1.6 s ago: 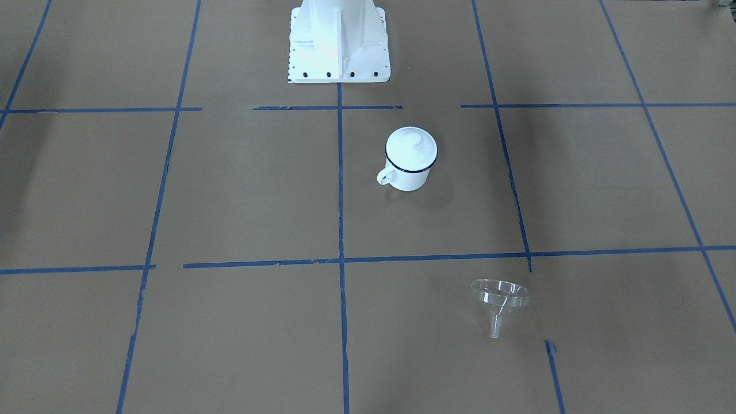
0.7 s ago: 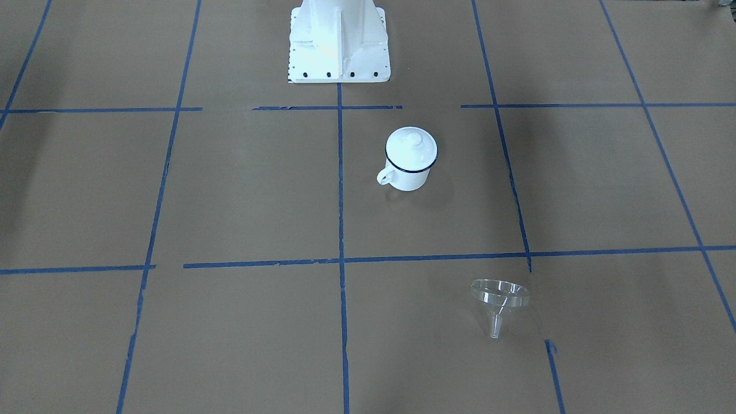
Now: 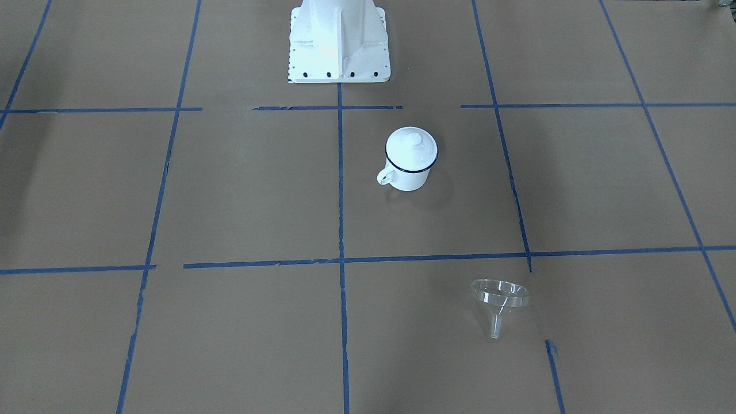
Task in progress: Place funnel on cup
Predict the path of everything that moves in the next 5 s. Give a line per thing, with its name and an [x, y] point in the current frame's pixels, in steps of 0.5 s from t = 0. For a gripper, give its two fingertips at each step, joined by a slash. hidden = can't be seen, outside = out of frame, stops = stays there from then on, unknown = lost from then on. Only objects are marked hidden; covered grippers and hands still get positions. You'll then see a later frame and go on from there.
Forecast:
white round lid: [411, 147] [411, 147] [411, 147] [411, 147] [411, 147] [411, 147] [411, 148] [415, 144] [431, 124] [454, 142] [479, 168]
robot's left gripper: outside [700, 197]/[646, 179] [535, 174]/[491, 166] [450, 152]/[409, 153] [435, 143]/[395, 148] [434, 143]/[395, 148] [426, 142]/[404, 145] [424, 135]/[408, 137] [470, 106]/[452, 106] [517, 118]/[499, 117] [498, 163]/[483, 161]

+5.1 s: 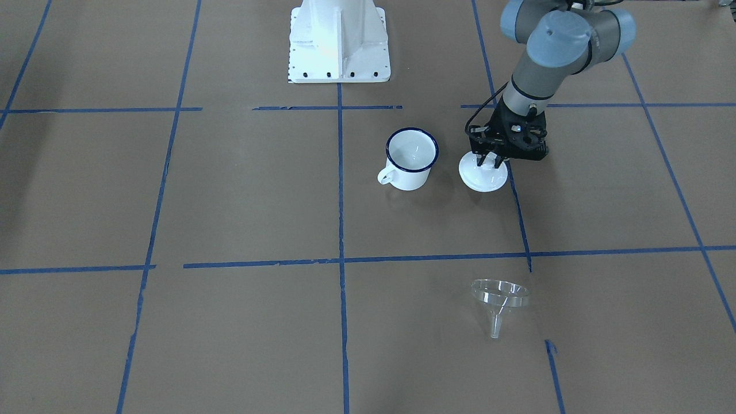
clear plastic funnel: [499, 302] [499, 302] [499, 302] [499, 302] [499, 302] [499, 302] [499, 302] [499, 302] [499, 302] [509, 313] [522, 325]
robot's left gripper: [495, 167]/[480, 165] [486, 171]/[472, 169] [487, 171]/[469, 168] [497, 168]/[458, 170] [482, 187]/[461, 201] [472, 244]/[471, 265] [493, 276]/[495, 297] [516, 295]/[522, 314] [510, 304]/[514, 321] [502, 311]/[504, 319] [503, 315]/[503, 315]

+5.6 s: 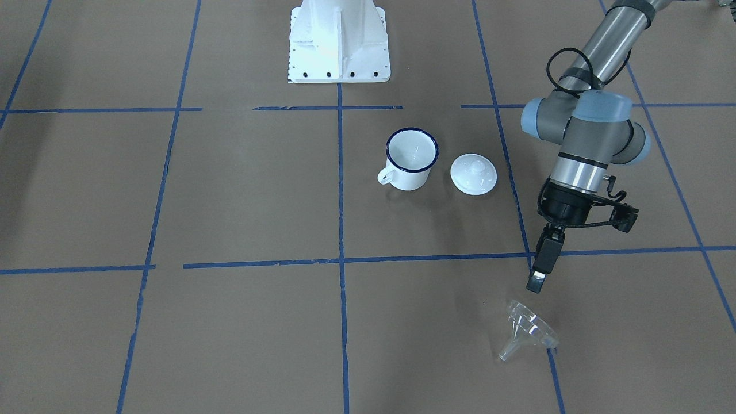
clear plastic funnel: [529, 329] [528, 328] [528, 328] [530, 328] [531, 329] [532, 329] [486, 254] [451, 185] [422, 127] [415, 133] [414, 140]
robot's left gripper: [533, 285]/[531, 293] [555, 296]/[551, 307] [539, 317]/[534, 331] [532, 328]/[527, 340] [533, 338]/[533, 339] [521, 329]/[521, 329] [478, 269]/[478, 270] [425, 182]/[423, 183] [400, 138]/[398, 139] [396, 148]/[394, 150] [396, 157]/[394, 159]

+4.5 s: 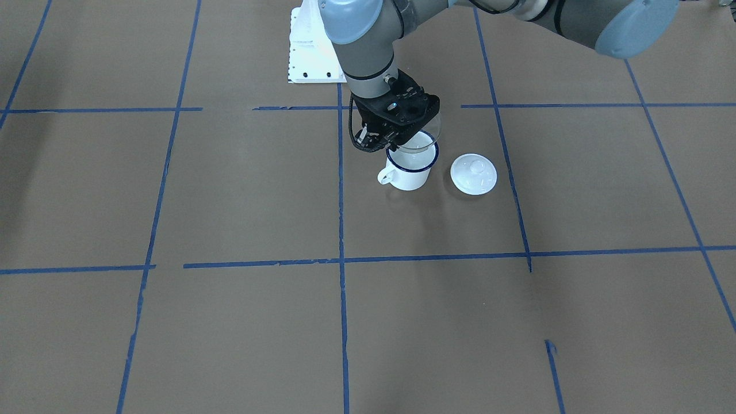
robot's left gripper: [396, 148]/[394, 150] [396, 157]/[394, 159] [399, 163]/[398, 165] [406, 164]/[398, 171] [422, 148]/[387, 171] [495, 137]/[447, 146] [673, 143]/[617, 141] outside outside outside outside

